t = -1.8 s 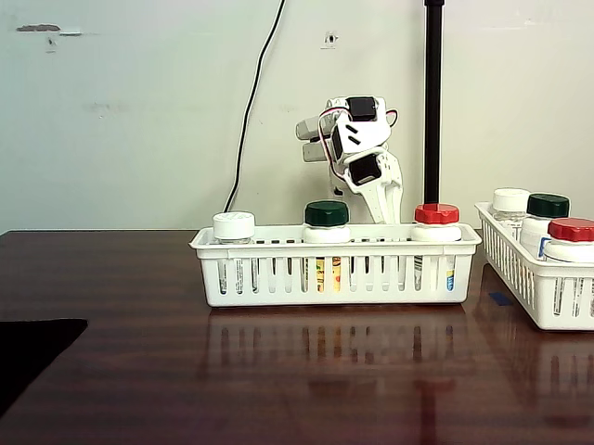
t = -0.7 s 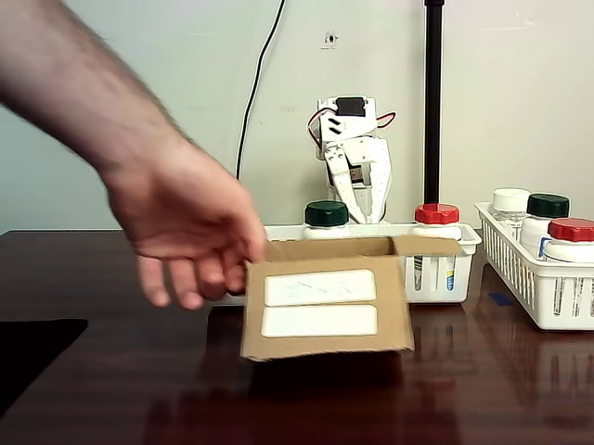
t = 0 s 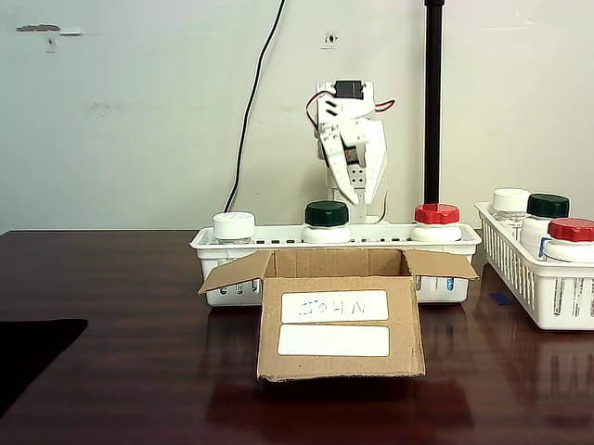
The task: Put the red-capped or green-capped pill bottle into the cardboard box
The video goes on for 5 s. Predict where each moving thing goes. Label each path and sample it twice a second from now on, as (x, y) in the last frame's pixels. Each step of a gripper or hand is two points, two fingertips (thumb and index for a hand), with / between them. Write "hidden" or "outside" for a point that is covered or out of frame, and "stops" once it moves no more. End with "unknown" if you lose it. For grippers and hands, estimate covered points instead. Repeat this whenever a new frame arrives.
green-capped pill bottle: (544, 241) (544, 241) (544, 241) (544, 241) (541, 226) (533, 187) (526, 149) (402, 192) (317, 267) (305, 281) (305, 281)
red-capped pill bottle: (435, 250) (435, 250) (435, 250) (435, 250) (435, 250) (435, 250) (435, 250) (435, 250) (435, 250) (431, 250) (425, 238)
white robot gripper: (355, 204)/(368, 203) (386, 177)/(419, 176) (400, 172)/(444, 171) (402, 187)/(447, 184) (402, 198)/(451, 194) (394, 202)/(450, 197) (386, 205)/(449, 201) (394, 205)/(457, 201) (405, 199)/(468, 197) (403, 218)/(462, 214) (400, 213)/(453, 209)
human hand: outside outside outside outside (153, 75)/(144, 108) (303, 95)/(310, 106) (453, 114)/(476, 103) (385, 177)/(426, 155) (292, 254)/(343, 234) (120, 209)/(184, 202) outside

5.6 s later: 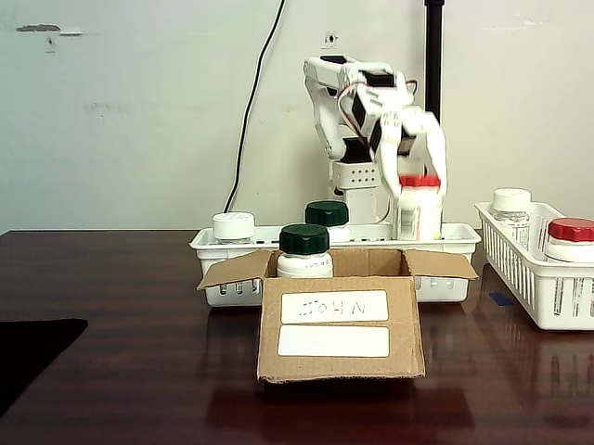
red-capped pill bottle: (418, 220) (402, 159) (379, 193) (379, 229) (378, 271) (377, 280) stops
white robot gripper: (397, 198)/(443, 195) (379, 135)/(427, 134) (352, 165)/(408, 165) (350, 200)/(409, 200) (347, 247)/(406, 245) (341, 242)/(404, 239) (334, 208)/(387, 205) (350, 190)/(369, 189) (353, 206)/(370, 205) (356, 222)/(372, 222) (361, 231)/(376, 230)

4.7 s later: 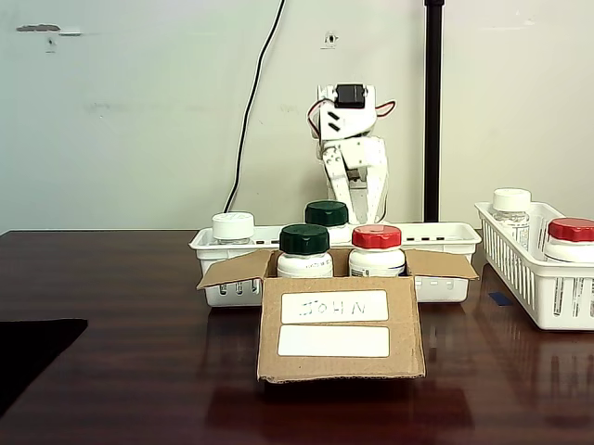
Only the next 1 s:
white robot gripper: (357, 229)/(372, 228) (364, 233)/(378, 231) (368, 235)/(382, 234)

